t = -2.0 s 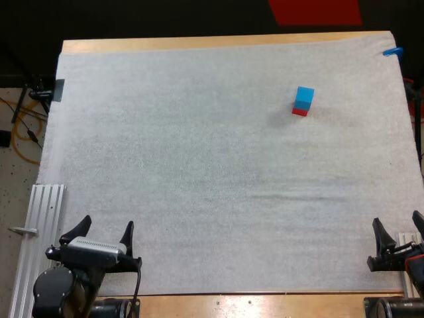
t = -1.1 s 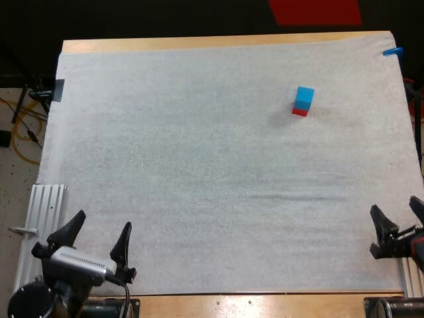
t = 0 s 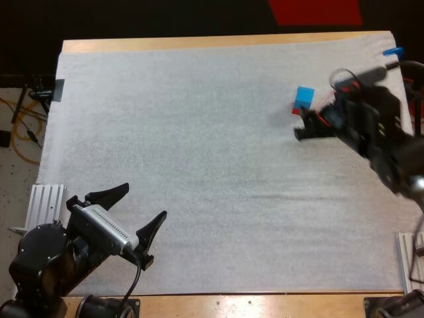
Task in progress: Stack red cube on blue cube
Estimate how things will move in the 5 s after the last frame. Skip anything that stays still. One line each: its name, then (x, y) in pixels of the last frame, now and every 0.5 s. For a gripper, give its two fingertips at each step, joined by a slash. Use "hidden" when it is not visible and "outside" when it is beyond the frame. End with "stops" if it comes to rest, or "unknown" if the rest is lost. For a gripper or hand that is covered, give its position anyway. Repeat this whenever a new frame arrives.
blue cube: (304, 98) (304, 98) hidden hidden hidden hidden hidden hidden (254, 164) stops
robot's left gripper: (146, 217)/(140, 186) (146, 217)/(140, 186) (146, 217)/(140, 186) (146, 221)/(141, 189) (146, 221)/(141, 189) (146, 221)/(141, 189) (146, 221)/(141, 189) (146, 221)/(141, 189) (146, 231)/(143, 198) (146, 248)/(149, 214) (146, 247)/(149, 213)
robot's right gripper: (326, 113)/(312, 86) (305, 86)/(300, 55) (305, 99)/(301, 69) (306, 103)/(303, 74) (303, 103)/(301, 81) (310, 92)/(308, 72) (286, 97)/(280, 77) (251, 141)/(242, 125) (252, 148)/(239, 125) (277, 120)/(266, 95) (299, 108)/(296, 81)

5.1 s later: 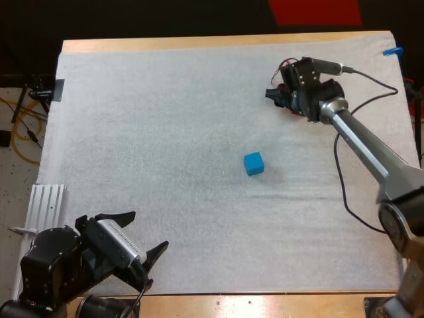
robot's right gripper: (300, 108)/(297, 81) (305, 110)/(304, 84) (300, 114)/(300, 89) (302, 110)/(300, 93) (316, 78)/(310, 58) (290, 114)/(280, 95) (271, 140)/(260, 124) (260, 151)/(250, 135) (259, 159)/(248, 144) (259, 163)/(248, 148) (258, 164)/(246, 147)

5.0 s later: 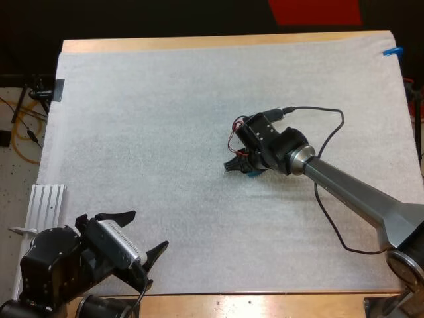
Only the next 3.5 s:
robot's left gripper: (146, 246)/(149, 213) (146, 246)/(149, 213) (143, 208)/(141, 176) (123, 183)/(114, 150) (110, 234)/(94, 215) (116, 272)/(103, 251) (125, 247)/(117, 222) (128, 243)/(120, 218)
robot's right gripper: (258, 164)/(246, 147) (261, 158)/(244, 130) (304, 117)/(291, 84) (406, 123)/(403, 87) outside outside (413, 234)/(412, 211) (405, 235)/(402, 212)

